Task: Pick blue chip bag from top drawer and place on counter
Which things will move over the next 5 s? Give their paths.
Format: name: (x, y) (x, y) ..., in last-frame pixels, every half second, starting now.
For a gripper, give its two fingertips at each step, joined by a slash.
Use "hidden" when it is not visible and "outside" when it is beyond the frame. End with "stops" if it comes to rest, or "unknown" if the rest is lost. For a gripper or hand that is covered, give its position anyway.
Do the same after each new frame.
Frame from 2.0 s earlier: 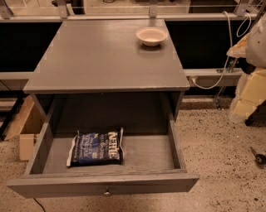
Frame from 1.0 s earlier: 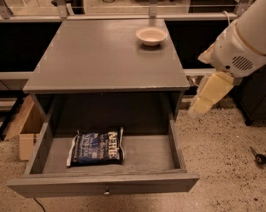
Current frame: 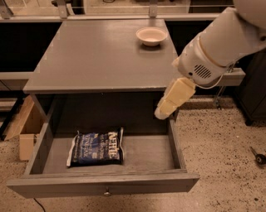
robot gripper: (159, 116)/(173, 64) (129, 140)/(140, 109) (107, 152)/(116, 126) (103, 152)/(113, 128) (96, 157)/(106, 132) (94, 158)/(102, 135) (94, 161)/(101, 137) (93, 161)/(101, 138) (95, 158)/(101, 139) (97, 153)/(103, 137) (98, 147)/(104, 132)

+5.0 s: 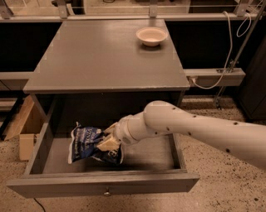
blue chip bag: (95, 144) (100, 139) (106, 139) (108, 119) (111, 91) (104, 67) (92, 50) (80, 48) (76, 51) (76, 54) (79, 56)
robot gripper: (98, 147)/(104, 132) (103, 142)/(109, 125) (110, 142)/(116, 125) (112, 123)/(119, 106) (115, 95)/(123, 79) (108, 71)/(118, 55) (96, 53)/(106, 39) (83, 51)/(93, 39) (78, 53)/(88, 42) (78, 56)/(87, 46) (82, 58)/(92, 47)

